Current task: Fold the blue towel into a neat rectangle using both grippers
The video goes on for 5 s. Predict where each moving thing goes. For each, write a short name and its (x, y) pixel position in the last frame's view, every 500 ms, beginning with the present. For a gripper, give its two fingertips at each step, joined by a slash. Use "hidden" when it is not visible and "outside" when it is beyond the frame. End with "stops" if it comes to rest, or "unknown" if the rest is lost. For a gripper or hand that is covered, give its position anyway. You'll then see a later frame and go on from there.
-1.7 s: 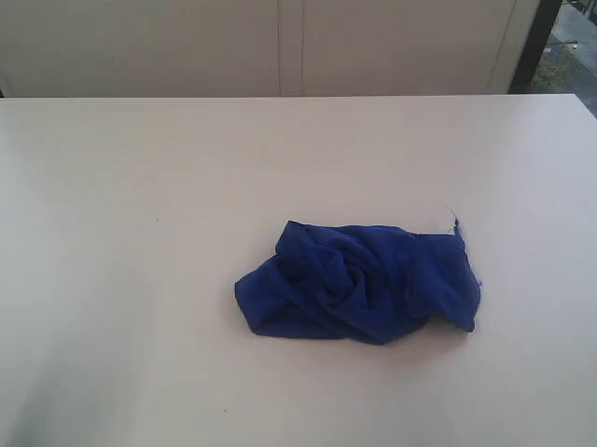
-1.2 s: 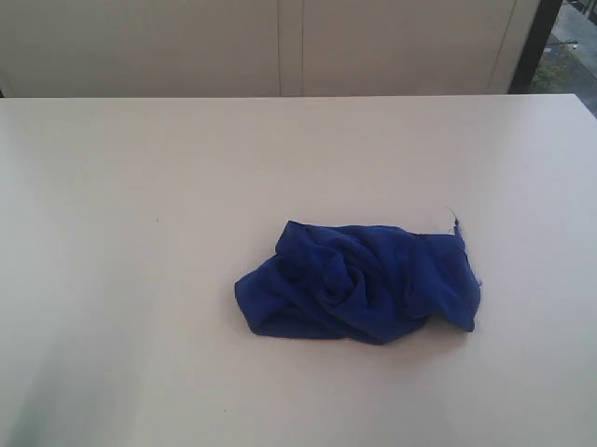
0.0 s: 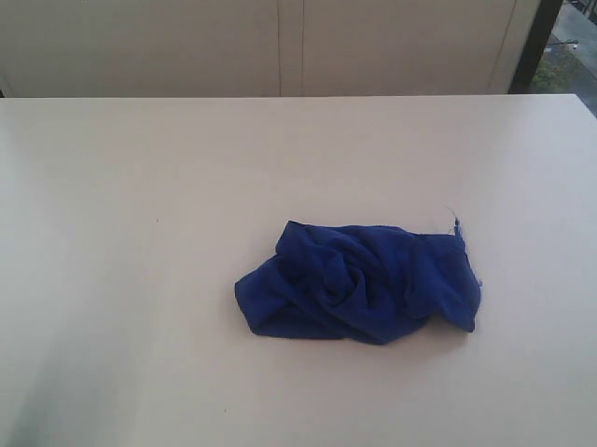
blue towel: (362, 282) (362, 282) (362, 282) (362, 282) (362, 283) (366, 287) (383, 296) (392, 300) (393, 300) (400, 287) (407, 274)
robot's right gripper: outside outside outside (483, 181)/(483, 181) (438, 230)/(460, 229) (453, 269)/(455, 269) (503, 319)/(504, 318) (489, 296)/(523, 290) (475, 227)/(511, 228) (469, 257)/(503, 261) (488, 249)/(489, 249)

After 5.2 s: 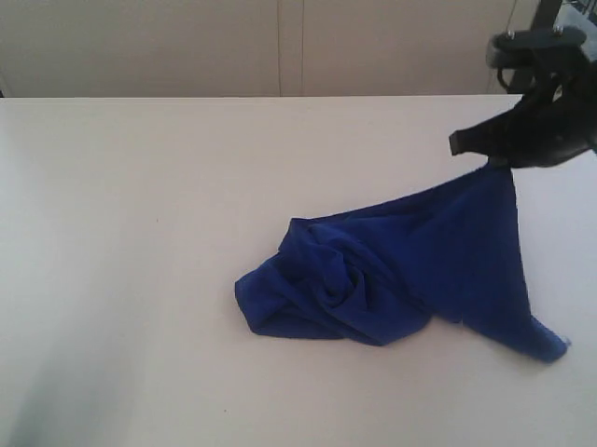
blue towel: (410, 269) (418, 222) (428, 227) (435, 246) (427, 271) (422, 286) (422, 286) (422, 286) (422, 285) (422, 282) (419, 281)
robot's left gripper: outside outside outside outside outside outside (11, 257)/(15, 256) (183, 250)/(187, 249) (236, 288)/(265, 276) (246, 293)/(249, 292) (238, 216)/(241, 215)
robot's right gripper: (494, 167)/(495, 167) outside (556, 26)/(557, 26) outside outside (574, 200)/(575, 200) (566, 200)/(567, 199) stops

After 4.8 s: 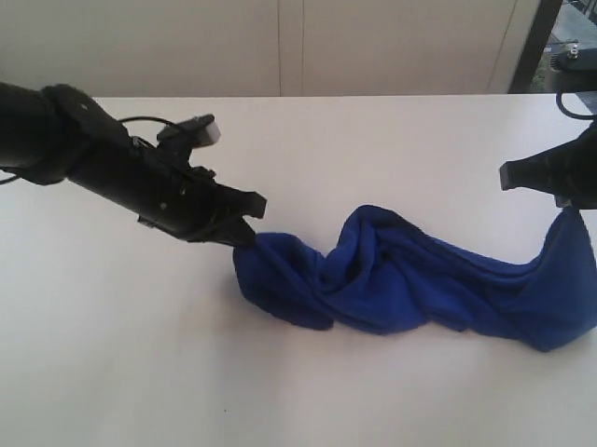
blue towel: (422, 280) (416, 281) (412, 281) (411, 281) (411, 281) (410, 281) (408, 280) (384, 276) (332, 271) (300, 304) (300, 366)
robot's left gripper: (248, 245)/(251, 245) (202, 264)/(205, 264) (193, 253)/(227, 253) (203, 225)/(235, 227) (213, 230)/(243, 235) (216, 242)/(243, 248) (228, 247)/(231, 248) (219, 183)/(222, 184) (126, 109)/(129, 110) outside outside
robot's right gripper: (564, 198)/(565, 198) (564, 198)/(565, 198) (564, 198)/(565, 198) (564, 198)/(565, 198) (564, 198)/(565, 197) (564, 198)/(565, 197) (564, 198)/(565, 198) (567, 179)/(568, 179) outside outside outside

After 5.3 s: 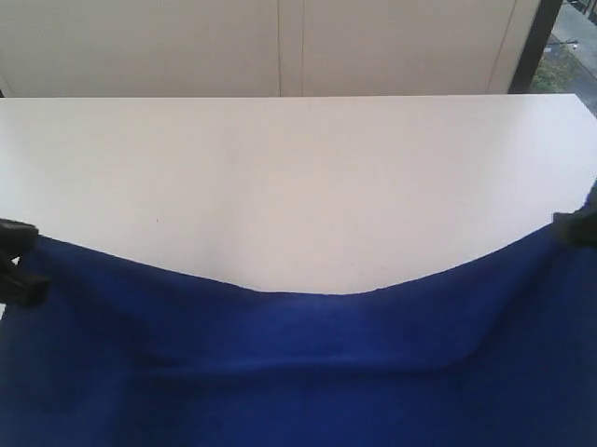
blue towel: (298, 377) (298, 367) (308, 318) (309, 296) (302, 233) (301, 314) (301, 411) (304, 379) (304, 332) (308, 277) (309, 270)
robot's left gripper: (15, 232)/(19, 234) (37, 223)/(41, 223) (14, 178)/(18, 178) (50, 178)/(54, 178) outside outside outside outside (35, 206)/(39, 205) (79, 187)/(82, 186) (87, 181)/(90, 180)
robot's right gripper: outside (542, 216)/(543, 216) outside (580, 171)/(581, 172) outside outside outside outside (579, 198)/(579, 198) (545, 169)/(546, 169) (539, 169)/(540, 169)

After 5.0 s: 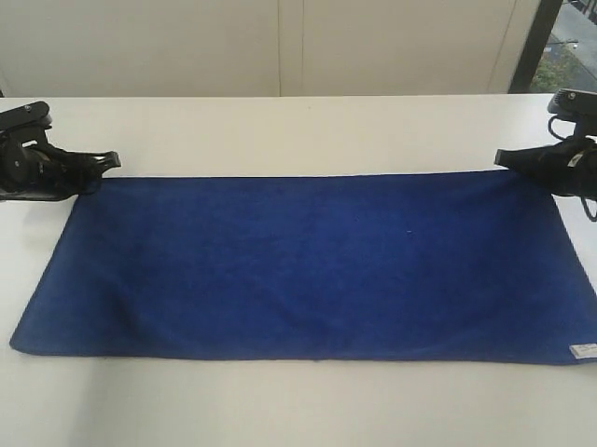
robot's left gripper: (87, 181)/(90, 180) (68, 188)/(108, 171) (57, 180)/(77, 176) (28, 205)/(32, 204) outside outside stops
robot's right gripper: (539, 169)/(540, 169) (519, 167)/(560, 175) (563, 162)/(578, 165) (569, 199)/(569, 199) outside outside outside stops

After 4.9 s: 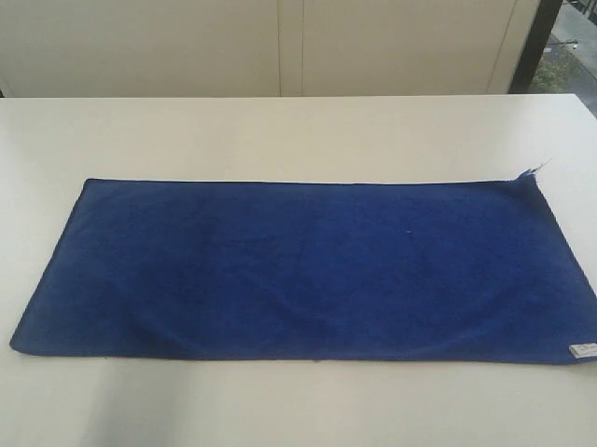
robot's right gripper: outside outside outside outside outside outside (571, 205)/(571, 205) (570, 221)/(570, 221) (578, 239)/(578, 239) (594, 249)/(595, 249) (557, 247)/(595, 256)

